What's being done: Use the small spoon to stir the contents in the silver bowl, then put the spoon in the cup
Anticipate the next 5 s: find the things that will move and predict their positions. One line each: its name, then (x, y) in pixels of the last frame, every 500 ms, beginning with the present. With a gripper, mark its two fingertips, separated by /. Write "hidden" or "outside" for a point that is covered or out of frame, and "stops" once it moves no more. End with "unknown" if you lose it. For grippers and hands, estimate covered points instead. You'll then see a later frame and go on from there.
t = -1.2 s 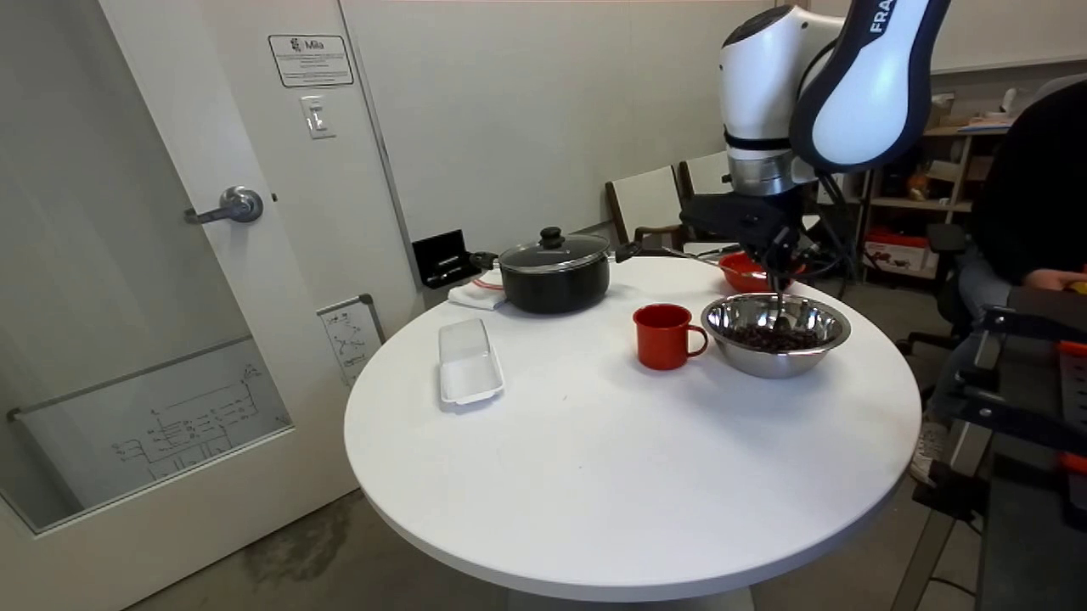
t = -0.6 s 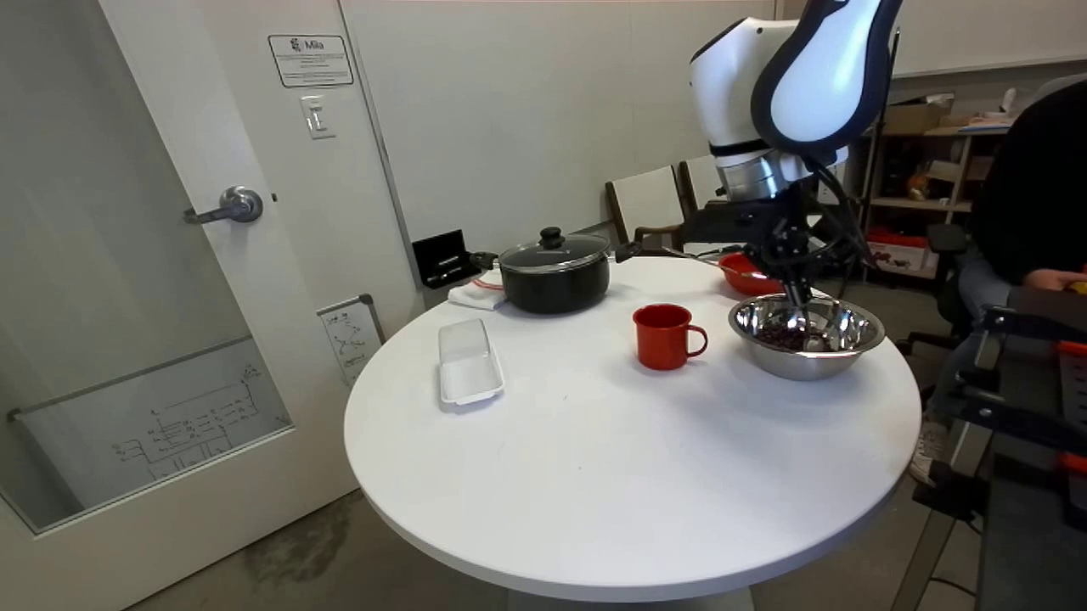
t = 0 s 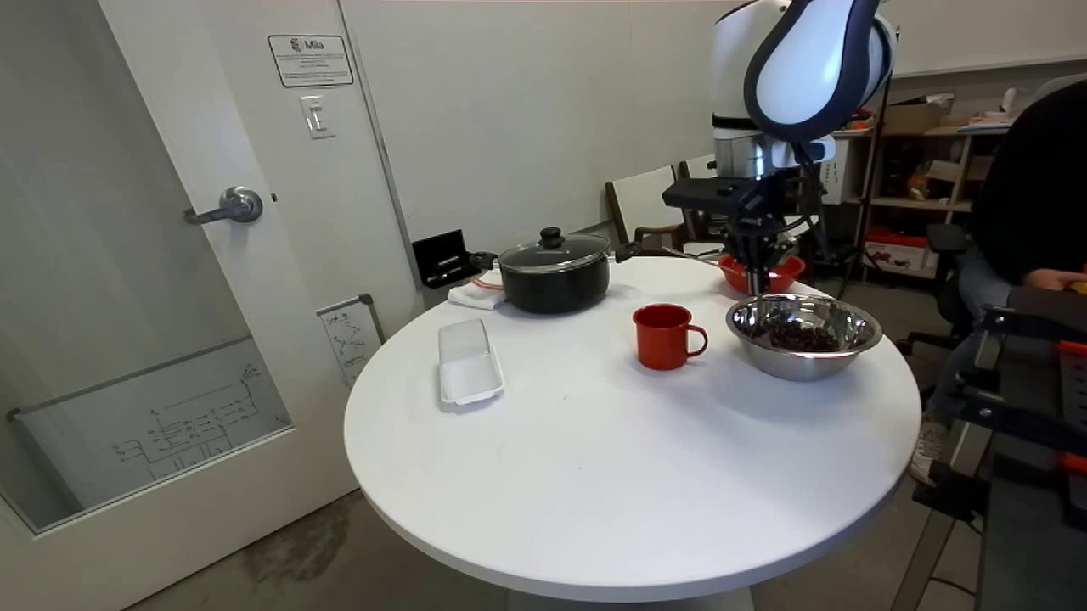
small metal spoon: (758, 312) (763, 308) (795, 316) (788, 322) (754, 312) (769, 306) (786, 314) (783, 295) (782, 238) (759, 183) (708, 201)
gripper: (757, 293)/(755, 293) (762, 282)/(760, 281) (790, 291)/(788, 291) (788, 303)/(786, 303) (754, 291)/(752, 290) (768, 281)/(766, 280) (786, 293)/(784, 292) (776, 269)/(775, 268) (778, 203)/(777, 202) (775, 133)/(774, 132) (714, 158)/(712, 157)

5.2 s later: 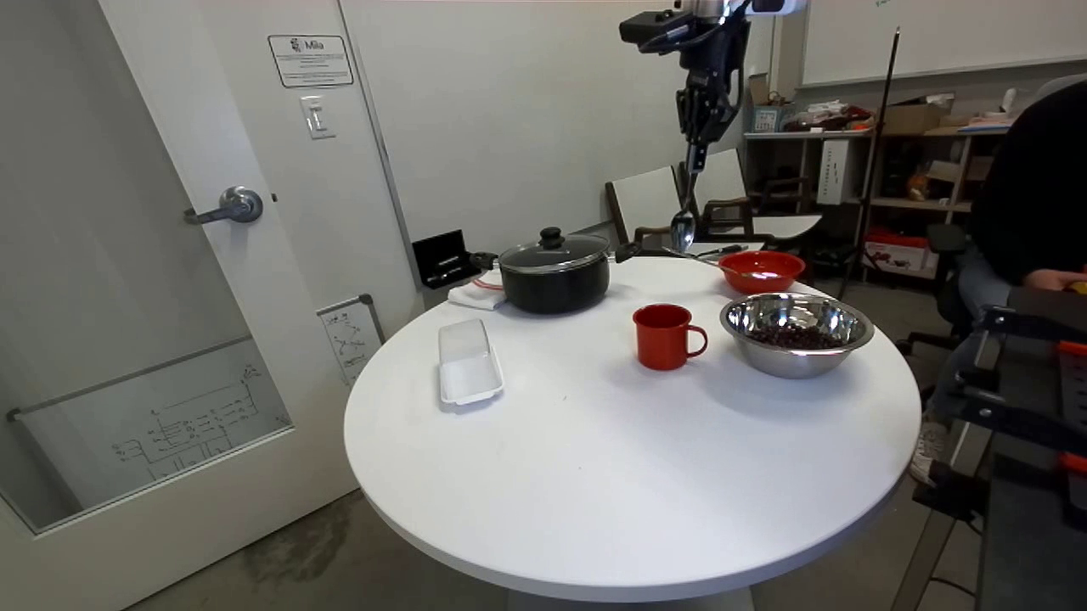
small metal spoon: (688, 209) (659, 241) (655, 265) (655, 287) (660, 306) (660, 313) (657, 313) (658, 314) (662, 314) stops
gripper: (693, 171)/(692, 170) (664, 205)/(662, 204) (659, 235)/(658, 234) (655, 255)/(654, 254) (664, 283)/(663, 282) (659, 285)/(658, 284) (658, 285)/(656, 284) (657, 285)/(655, 284) (666, 299)/(655, 290) (662, 273)/(636, 254) (683, 192)/(658, 175)

